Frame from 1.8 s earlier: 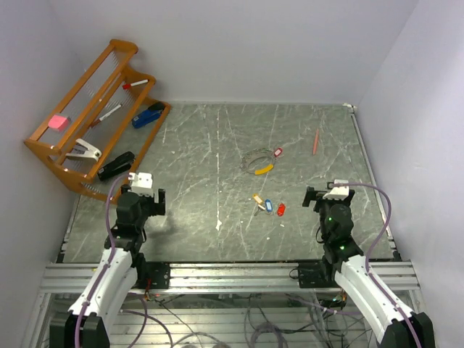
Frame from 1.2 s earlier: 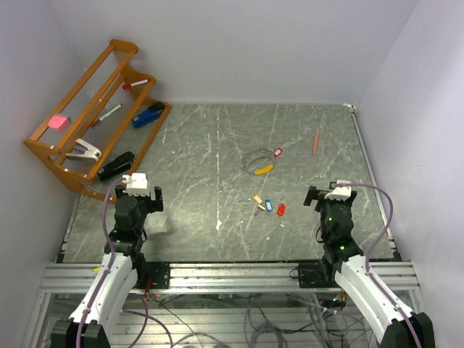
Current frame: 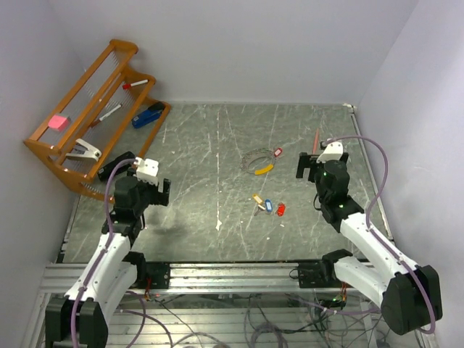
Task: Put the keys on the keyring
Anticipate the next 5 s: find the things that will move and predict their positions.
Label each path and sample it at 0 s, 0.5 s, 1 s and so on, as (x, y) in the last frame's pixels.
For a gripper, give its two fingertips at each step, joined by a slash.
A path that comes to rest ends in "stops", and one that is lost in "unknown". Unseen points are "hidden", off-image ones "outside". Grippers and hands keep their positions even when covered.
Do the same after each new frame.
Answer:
robot's left gripper: (145, 179)/(168, 186) (160, 157)/(178, 175) (168, 168)/(181, 188) (165, 161)/(180, 180) (164, 164)/(180, 182) (164, 164)/(179, 182) (163, 164)/(179, 182) (164, 156)/(180, 173) (164, 155)/(180, 171) stops
robot's right gripper: (302, 160)/(329, 160) (269, 153)/(291, 153) (253, 159)/(272, 159) (242, 171)/(253, 167) (244, 168)/(251, 163) (244, 168)/(249, 165) (243, 168)/(244, 167) (238, 160)/(244, 157) (237, 171)/(243, 167) (242, 167)/(244, 166) (245, 158)/(246, 158)

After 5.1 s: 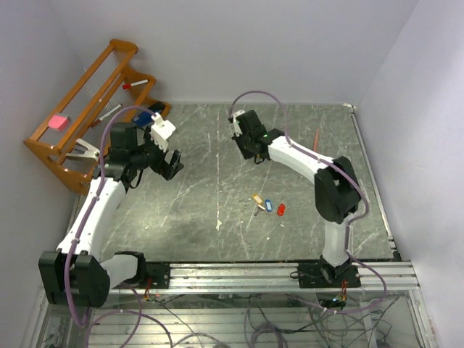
large keyring with yellow grip and tagged keys: hidden (245, 143) (242, 127) (246, 123) (239, 128) (232, 133) (229, 135) (227, 136) (235, 138) (234, 137) (231, 138)
robot's left gripper: (165, 149)/(182, 165) (175, 108)/(191, 119) (212, 124)/(227, 137) (212, 111)/(228, 126) (223, 111)/(235, 127) (230, 111)/(240, 127) (233, 116)/(240, 132) (233, 120)/(237, 135) (232, 119)/(235, 131) (234, 122)/(235, 128) (234, 123)/(235, 128)
robot's right gripper: (246, 152)/(247, 152) (250, 128)/(251, 128) (245, 109)/(246, 108) (242, 110)/(243, 109) (236, 114)/(236, 113) (232, 113)/(232, 113) (230, 114)/(230, 114) (231, 116)/(232, 115) (233, 118)/(233, 117) stops

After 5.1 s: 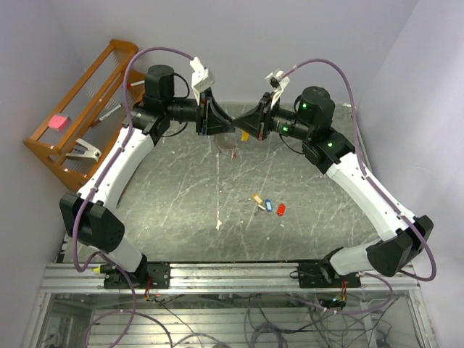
large keyring with yellow grip and tagged keys: (231, 138) (226, 145) (226, 142) (226, 145) (225, 145) (223, 142) (225, 144) (224, 143) (224, 144) stops
robot's left gripper: (234, 124)/(235, 129) (231, 126)/(232, 131) (230, 127)/(230, 132) (229, 129)/(230, 134) (229, 129)/(229, 134) (230, 128)/(230, 133) (230, 127)/(230, 132) (230, 126)/(230, 131) (230, 127)/(230, 132) (231, 129)/(231, 134) (230, 132)/(230, 137)
robot's right gripper: (232, 122)/(232, 121) (238, 125)/(243, 119) (251, 125)/(254, 120) (241, 130)/(242, 128) (235, 132)/(236, 130) (231, 133)/(232, 130) (229, 132)/(230, 130) (229, 131)/(229, 130) (231, 129)/(231, 129) stops

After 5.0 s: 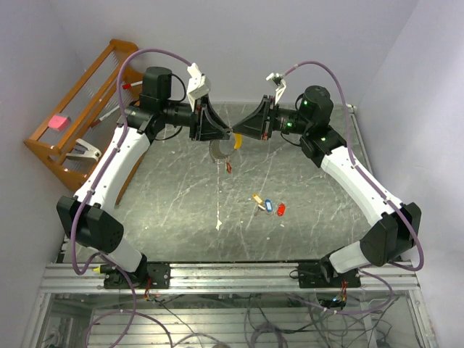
large keyring with yellow grip and tagged keys: (225, 147) (224, 152) (225, 154) (226, 155) (227, 156) (227, 157) (229, 158) (229, 159) (230, 159) (232, 158) (229, 161)
robot's left gripper: (230, 132)/(230, 137) (231, 135)/(230, 140) (231, 140)/(230, 144) (232, 139)/(230, 143) (234, 139)/(232, 144) (233, 138)/(230, 143) (234, 137)/(232, 141) (235, 138)/(232, 141) (234, 142)/(232, 145) (231, 137)/(226, 145) (227, 134)/(221, 143)
robot's right gripper: (232, 129)/(232, 128) (231, 133)/(232, 131) (240, 131)/(242, 124) (240, 133)/(242, 125) (232, 149)/(231, 140) (225, 150)/(224, 149) (227, 148)/(227, 147) (226, 149)/(226, 148) (226, 152)/(226, 151) (228, 149)/(229, 148) (224, 156)/(224, 155)

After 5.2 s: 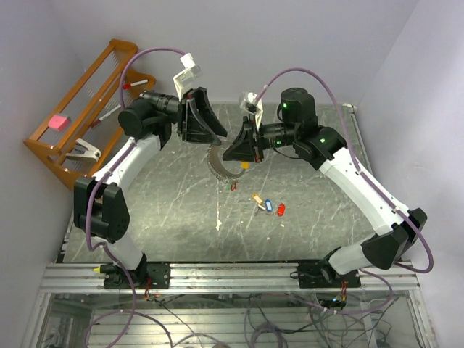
large keyring with yellow grip and tagged keys: (227, 163) (227, 162) (226, 160) (226, 159) (226, 158) (224, 160) (220, 162) (217, 167) (212, 205) (216, 205) (215, 205)
robot's left gripper: (227, 134)/(222, 143) (228, 136)/(222, 143) (228, 140)/(225, 145) (228, 141)/(226, 144) (228, 141)/(226, 144) (227, 142)/(224, 146) (225, 141)/(223, 145) (225, 141)/(223, 144) (223, 142)/(223, 142) (197, 131)/(197, 131) (191, 97)/(188, 103)
robot's right gripper: (223, 157)/(223, 156) (222, 157)/(222, 156) (222, 153)/(222, 152) (222, 152)/(222, 151) (221, 150)/(222, 149) (224, 147)/(225, 143) (241, 139)/(243, 131) (236, 151)/(238, 138) (226, 157)/(227, 142) (231, 180)/(238, 173) (219, 182)/(225, 179)

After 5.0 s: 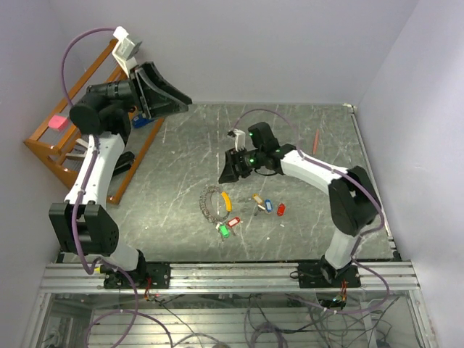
large keyring with yellow grip and tagged keys: (215, 205) (215, 206) (214, 206) (214, 207) (213, 207) (213, 208) (210, 184) (208, 163) (212, 165) (214, 163) (207, 147)
robot's left gripper: (192, 100)/(188, 106) (188, 84)/(187, 87) (184, 94)/(186, 96) (182, 100)/(186, 102) (181, 101)/(185, 103) (178, 101)/(184, 103) (175, 109)/(182, 109) (186, 115)/(196, 122) (200, 125)/(209, 140) (199, 125)/(208, 141) (203, 130)/(210, 146)
robot's right gripper: (219, 182)/(225, 179) (218, 182)/(221, 181) (221, 192)/(225, 192) (214, 188)/(220, 189) (210, 190)/(213, 190) (208, 189)/(208, 189) (209, 177)/(210, 177) (205, 155)/(206, 155) (209, 149)/(209, 148) (210, 140)/(211, 140) (209, 133)/(210, 132)

